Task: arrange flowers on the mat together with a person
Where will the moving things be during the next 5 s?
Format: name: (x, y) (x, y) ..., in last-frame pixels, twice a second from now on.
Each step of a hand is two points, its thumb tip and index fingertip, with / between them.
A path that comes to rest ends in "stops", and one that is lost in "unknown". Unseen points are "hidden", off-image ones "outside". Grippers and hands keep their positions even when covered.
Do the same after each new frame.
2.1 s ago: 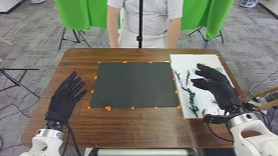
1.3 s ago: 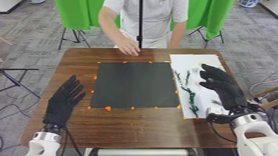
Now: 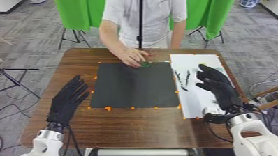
green leafy sprig: (147, 64) (111, 92) (110, 96) stops
thin branched sprig with buds: (227, 104) (227, 104) (227, 104) (227, 104) (227, 104) (227, 104) (227, 104) (227, 104) (227, 104) (228, 104) (223, 97)
right robot hand: (196, 85)/(197, 75) (198, 85)/(199, 76) (197, 87)/(198, 79) (199, 88)/(200, 80) (197, 85)/(198, 78) (216, 86)/(223, 81) (230, 97)/(249, 92) (228, 106)/(246, 100) (227, 109)/(240, 103) (226, 109)/(236, 105) (221, 102)/(227, 99)
human hand: (148, 55)/(145, 62) (117, 83)/(115, 88) (120, 85)/(114, 91) (116, 74)/(105, 78) (122, 47)/(119, 50) outside outside outside outside outside outside

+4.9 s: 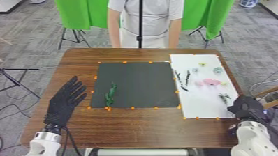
thin branched sprig with buds: (230, 104) (193, 73) (129, 90) (130, 94) (130, 96) stops
left robot hand: (86, 94)/(86, 87) (85, 95)/(85, 88) (87, 94)/(86, 87) (89, 94)/(88, 87) (91, 94)/(90, 87) (93, 93)/(92, 87) (93, 93)/(93, 86) (90, 93)/(89, 86) (84, 93)/(83, 86) (79, 94)/(76, 86) (83, 95)/(81, 87)
right robot hand: (228, 109)/(233, 106) (196, 77)/(202, 74) (134, 93)/(136, 86) (133, 98)/(134, 92) (132, 101)/(131, 94) (131, 100)/(127, 93) (130, 99)/(122, 91) (144, 93)/(134, 82) (167, 85)/(159, 67) (208, 81)/(210, 71) (205, 81)/(205, 72)

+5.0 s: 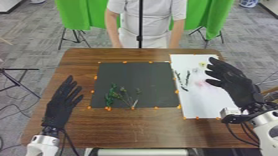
dark V-shaped sprig: (183, 80) (183, 80) (184, 80) (172, 86) (155, 97) stops
left robot hand: (83, 95)/(81, 87) (83, 96)/(81, 88) (83, 96)/(81, 88) (85, 94)/(83, 87) (84, 94)/(83, 87) (85, 94)/(83, 87) (85, 94)/(84, 87) (85, 94)/(84, 87) (86, 94)/(85, 87) (87, 95)/(86, 87) (88, 95)/(87, 88)
right robot hand: (205, 81)/(205, 72) (203, 84)/(202, 76) (199, 85)/(198, 78) (195, 84)/(194, 77) (195, 84)/(193, 77) (195, 85)/(194, 78) (194, 85)/(193, 78) (192, 86)/(190, 79) (191, 85)/(189, 79) (192, 82)/(193, 75) (194, 84)/(196, 76)
human hand: outside outside (175, 70)/(173, 75) (168, 76)/(166, 81) (152, 84)/(149, 88) (151, 85)/(148, 90) (145, 77)/(140, 82) (128, 54)/(125, 58) outside outside outside

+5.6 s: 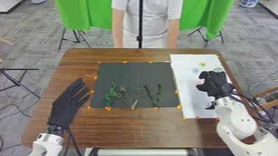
small pale pink flower: (199, 83) (199, 83) (200, 82) (200, 83) (177, 76) (116, 83) (98, 92) (98, 94) (99, 96) stops
left robot hand: (89, 96)/(88, 88) (90, 96)/(89, 88) (90, 96)/(89, 88) (90, 96)/(89, 88) (78, 96)/(77, 88) (73, 94)/(72, 87) (78, 92)/(77, 85) (80, 90)/(80, 82) (83, 89)/(82, 81) (80, 90)/(80, 82) (79, 92)/(77, 85)
right robot hand: (196, 87)/(199, 78) (195, 89)/(198, 80) (196, 88)/(200, 79) (198, 88)/(200, 81) (179, 81)/(179, 75) (119, 86)/(116, 80) (98, 92)/(93, 86) (98, 94)/(92, 88) (99, 95)/(93, 85) (98, 88)/(93, 78) (134, 67)/(130, 57)

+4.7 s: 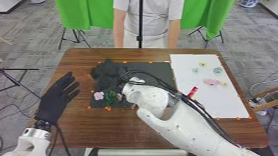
large pink flower: (212, 82) hidden hidden hidden hidden hidden hidden hidden (111, 77) stops
left robot hand: (79, 91)/(79, 83) (80, 92)/(78, 84) (81, 91)/(79, 84) (84, 92)/(82, 85) (86, 94)/(85, 87) (88, 94)/(86, 86) (87, 93)/(85, 86) (88, 92)/(86, 85) (88, 92)/(86, 84) (87, 92)/(85, 84) (86, 92)/(84, 84)
right robot hand: (97, 85)/(93, 75) (167, 54)/(164, 45) (198, 72)/(198, 66) (203, 80)/(204, 75) (199, 81)/(201, 75) (196, 81)/(198, 75) (195, 81)/(196, 75) (194, 81)/(195, 76) (194, 81)/(195, 76) (199, 78)/(199, 71) (206, 75)/(205, 64)
human hand: outside outside outside outside (120, 39)/(119, 43) (192, 65)/(190, 72) (208, 80)/(207, 86) (163, 77)/(163, 82) (118, 74)/(118, 79) outside outside

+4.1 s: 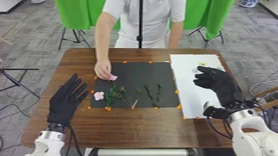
small pale yellow flower: hidden hidden hidden (224, 84) (224, 84) (224, 84) (225, 84) (218, 82) (152, 73) (139, 79) (126, 84)
right robot hand: (194, 81)/(195, 76) (201, 77)/(200, 69) (208, 74)/(206, 63) (215, 70)/(212, 56) (233, 85)/(232, 73) (229, 87)/(227, 78) (226, 88)/(224, 81) (218, 85)/(217, 80) (155, 75)/(152, 70) (142, 80)/(138, 75) (129, 86)/(125, 80)

